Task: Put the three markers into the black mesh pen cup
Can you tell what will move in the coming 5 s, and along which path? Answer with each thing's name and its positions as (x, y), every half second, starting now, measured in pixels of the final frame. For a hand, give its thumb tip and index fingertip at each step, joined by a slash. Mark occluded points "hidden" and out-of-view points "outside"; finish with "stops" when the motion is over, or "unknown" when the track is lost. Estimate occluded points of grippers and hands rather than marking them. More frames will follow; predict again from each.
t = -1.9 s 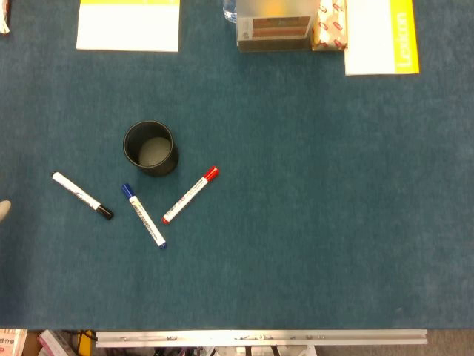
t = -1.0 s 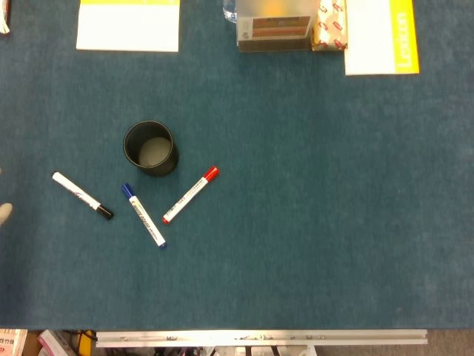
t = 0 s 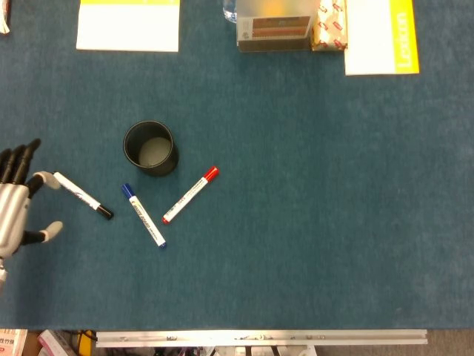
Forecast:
five-fingered robot hand: (61, 223)/(58, 187) (79, 234)/(80, 200) (97, 222)/(101, 198) (103, 220)/(110, 196) (101, 217)/(108, 197) (98, 214)/(106, 200) (97, 214)/(104, 200) (96, 215)/(103, 201) (96, 216)/(103, 202) stops

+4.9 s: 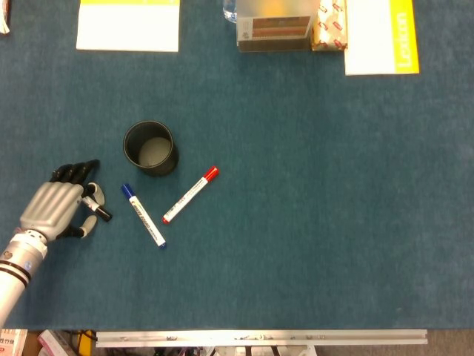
white marker with black cap: (82, 197) (82, 197) (82, 197) (80, 201) (82, 201) (86, 196) (85, 178) (81, 155) (78, 133) (92, 127) (108, 114)
five-fingered robot hand: (95, 217)/(101, 205) (95, 217)/(102, 205) (97, 217)/(103, 205) (99, 220)/(104, 210) (102, 218)/(107, 210) (105, 213)/(111, 204) (106, 192)/(112, 184) (101, 167)/(106, 159) (98, 145)/(102, 136) (113, 134)/(117, 124) (126, 120)/(130, 109)

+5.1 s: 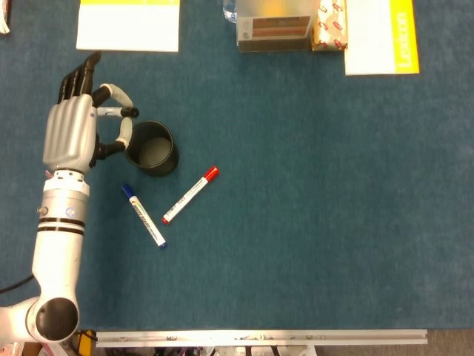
white marker with black cap: (110, 112) (118, 108) (124, 113) (133, 120) (145, 132) (154, 146) (154, 153) stops
five-fingered robot hand: (127, 118)/(132, 107) (129, 111)/(132, 100) (132, 113)/(134, 101) (137, 118)/(139, 106) (147, 130)/(150, 117) (163, 147)/(142, 106) (166, 149)/(137, 85) (126, 157)/(116, 104) (109, 191)/(112, 152) (113, 229)/(121, 198) (125, 242)/(134, 214)

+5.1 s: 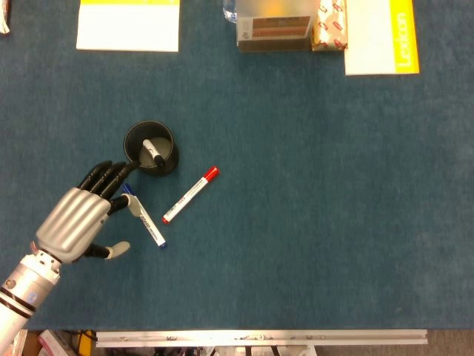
five-fingered robot hand: (129, 243)/(138, 216) (130, 248)/(136, 226) (128, 251)/(130, 233) (140, 248)/(141, 235) (146, 246)/(148, 233) (148, 246)/(150, 232) (145, 243)/(147, 230) (131, 238)/(132, 226) (116, 207)/(118, 192) (120, 185)/(126, 161) (127, 176)/(133, 152)

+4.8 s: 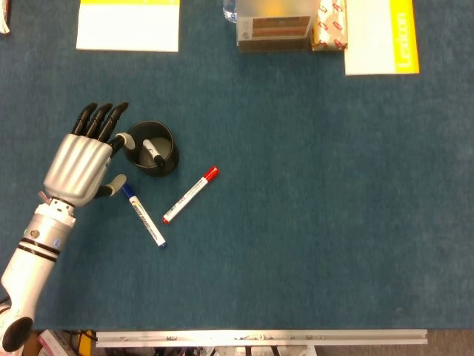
white marker with black cap: (154, 153) (154, 153) (154, 153) (147, 155) (158, 156) (169, 156) (174, 153) (170, 149) (176, 147) stops
black mesh pen cup: (151, 148) (151, 148) (151, 148) (148, 147) (158, 148) (169, 149) (174, 147) stops
five-fingered robot hand: (124, 177)/(133, 148) (129, 174)/(133, 156) (140, 176)/(140, 165) (139, 175)/(136, 170) (149, 175)/(147, 170) (160, 175)/(158, 170) (169, 172)/(173, 151) (171, 166)/(186, 110) (155, 167)/(171, 110) (130, 193)/(143, 160) (123, 220)/(134, 204)

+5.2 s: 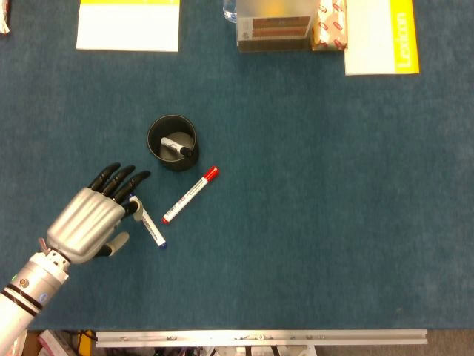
white marker with blue cap: (144, 216) (144, 216) (144, 216) (144, 216) (144, 216) (144, 216) (144, 217) (140, 220) (136, 221) (135, 208) (131, 193)
five-fingered robot hand: (127, 234)/(138, 220) (134, 239)/(145, 226) (139, 239)/(149, 226) (144, 243)/(154, 231) (145, 240)/(156, 229) (146, 241)/(158, 229) (146, 245)/(157, 234) (145, 245)/(154, 237) (146, 243)/(151, 237) (146, 229)/(151, 222) (144, 213)/(148, 205)

